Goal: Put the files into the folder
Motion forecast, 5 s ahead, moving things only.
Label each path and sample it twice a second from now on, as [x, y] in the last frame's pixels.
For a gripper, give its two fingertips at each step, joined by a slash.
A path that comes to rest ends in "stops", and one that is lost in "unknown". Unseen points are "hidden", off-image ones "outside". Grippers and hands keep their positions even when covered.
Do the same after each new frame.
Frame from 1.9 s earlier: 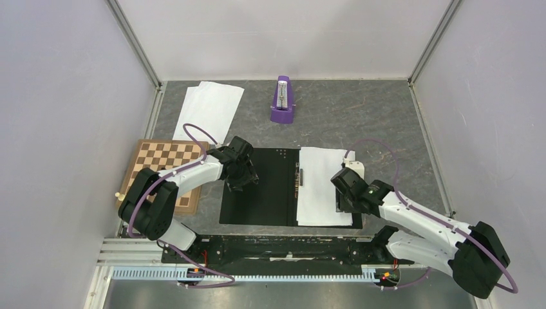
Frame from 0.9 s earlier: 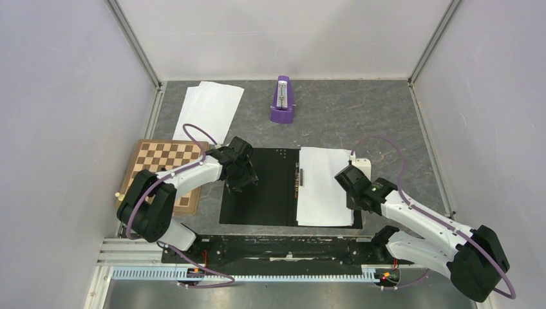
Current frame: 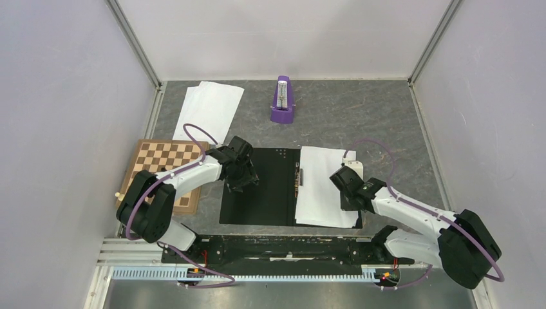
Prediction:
robot's left gripper: [243, 189]/[256, 183] [250, 187]/[264, 182] [254, 188]/[265, 185] [252, 189]/[263, 186] [252, 189]/[263, 186] [252, 189]/[263, 186] [255, 180]/[266, 176] [219, 120]/[230, 111] [187, 115]/[195, 106] [172, 119]/[178, 108] [181, 118]/[186, 108]
robot's right gripper: [347, 205]/[348, 205] [338, 183]/[351, 183] [339, 163]/[361, 170] [335, 162]/[356, 170] [333, 161]/[353, 168] [331, 162]/[351, 168] [339, 162]/[362, 167] [287, 142]/[308, 143] [235, 137]/[253, 138] [233, 139]/[250, 139] [230, 135]/[247, 135]

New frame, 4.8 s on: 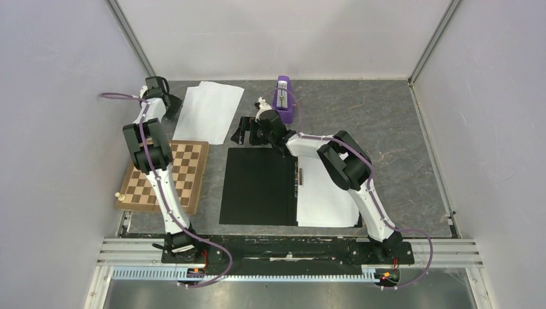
loose stack of white papers: [209, 113] [224, 111] [232, 110] [235, 108] [242, 107] [252, 109] [253, 112] [248, 116] [245, 119] stops
robot's left gripper: [177, 118]/[182, 107] [194, 118]/[201, 108] [206, 118]/[212, 111] [213, 120]/[219, 113] [222, 123]/[228, 116] [233, 131]/[239, 125] [235, 147]/[242, 143] [235, 148]/[242, 144] [235, 148]/[242, 144] [233, 149]/[240, 145] [230, 151]/[238, 147]
robot's right gripper: [233, 138]/[249, 138] [230, 132]/[247, 132] [238, 129]/[256, 130] [239, 128]/[256, 130] [239, 128]/[256, 130] [243, 133]/[259, 134] [254, 150]/[272, 150] [259, 148]/[278, 149] [256, 135]/[270, 144] [255, 121]/[263, 134] [261, 126]/[262, 128]

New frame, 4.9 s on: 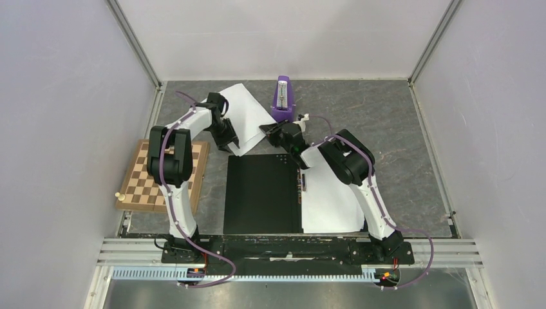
loose stack of white papers: [242, 119] [241, 121] [260, 145] [266, 150] [267, 147] [268, 144] [270, 147] [271, 150] [273, 150] [279, 157] [269, 145]
robot's left gripper: [231, 151]/[238, 147] [220, 148]/[232, 138] [241, 174]/[248, 159] [246, 170]/[252, 154] [247, 171]/[253, 155] [252, 163]/[254, 148] [254, 157]/[255, 144] [258, 166]/[260, 153] [261, 163]/[262, 155] [263, 159]/[263, 159] [267, 139]/[267, 139]
robot's right gripper: [261, 126]/[263, 129] [265, 126]/[265, 126] [291, 153]/[291, 153] [296, 156]/[296, 156] [292, 146]/[292, 146] [292, 145]/[292, 145] [297, 152]/[297, 152] [298, 154]/[298, 154] [300, 154]/[300, 154] [303, 164]/[315, 170] [301, 148]/[321, 148]

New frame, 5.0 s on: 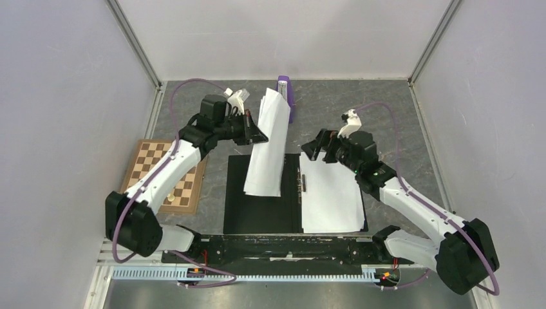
loose stack of white papers: [268, 143] [286, 137] [289, 126] [294, 125] [299, 124] [302, 129] [306, 137] [317, 135] [323, 139] [321, 142] [319, 130]
robot's left gripper: [268, 139]/[268, 139] [279, 138]/[279, 138] [277, 132]/[277, 132] [277, 132]/[277, 132] [278, 132]/[278, 132] [277, 123]/[277, 123] [291, 141]/[291, 141] [305, 135]/[305, 135] [306, 126]/[307, 127] [302, 129]/[307, 133] [305, 128]/[305, 128]
robot's right gripper: [302, 146]/[321, 146] [308, 138]/[317, 127] [318, 142]/[314, 126] [314, 143]/[309, 121] [306, 146]/[299, 126] [310, 146]/[309, 137] [311, 134]/[311, 134] [322, 133]/[322, 133] [324, 134]/[329, 133] stops

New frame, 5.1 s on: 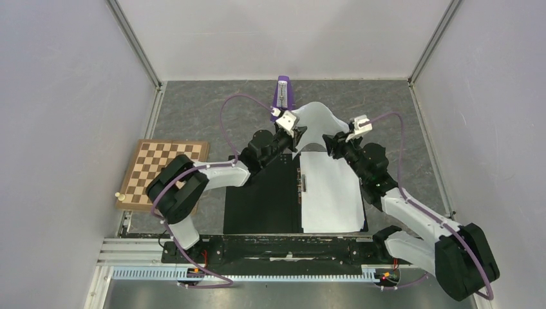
loose stack of white papers: [318, 128] [322, 120] [320, 133] [327, 155] [334, 178] [334, 182] [332, 187] stops
robot's left gripper: [307, 127]/[307, 127] [309, 128]/[309, 128] [306, 142]/[306, 142] [323, 148]/[323, 148] [322, 176]/[322, 176] [311, 180]/[320, 179] [304, 164]/[308, 164] [287, 178]/[287, 178] [289, 180]/[289, 180] [290, 180]/[290, 180] [286, 171]/[286, 171]
robot's right gripper: [323, 135]/[330, 132] [331, 125]/[343, 119] [328, 138]/[334, 131] [340, 144]/[340, 144] [347, 172]/[347, 172] [346, 176]/[346, 176] [340, 179]/[340, 179] [335, 181]/[335, 181] [330, 182]/[351, 180] [340, 172]/[364, 174] [344, 162]/[364, 170]

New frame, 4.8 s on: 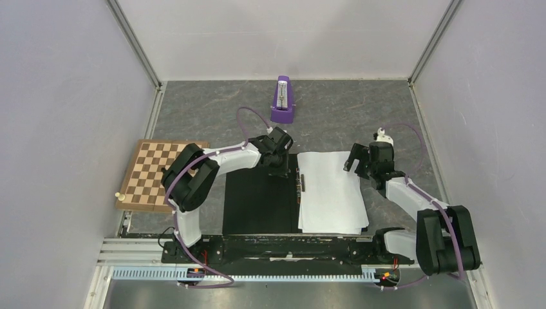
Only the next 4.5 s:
open black folder: [294, 194] [293, 191] [290, 187] [288, 185] stops
robot's left gripper: [287, 175]/[287, 175] [286, 167]/[286, 167] [282, 161]/[282, 161] [282, 161]/[282, 161] [282, 161]/[282, 161] [282, 160]/[282, 160] [280, 187]/[281, 187] [286, 202]/[286, 202] [290, 207]/[290, 207] [294, 211]/[294, 211]
robot's right gripper: [346, 163]/[367, 170] [338, 159]/[357, 168] [332, 156]/[352, 163] [334, 156]/[354, 163] [333, 153]/[352, 161] [333, 152]/[352, 159] [336, 178]/[357, 183] [341, 200]/[361, 205] [338, 203]/[355, 206] [336, 205]/[353, 207]

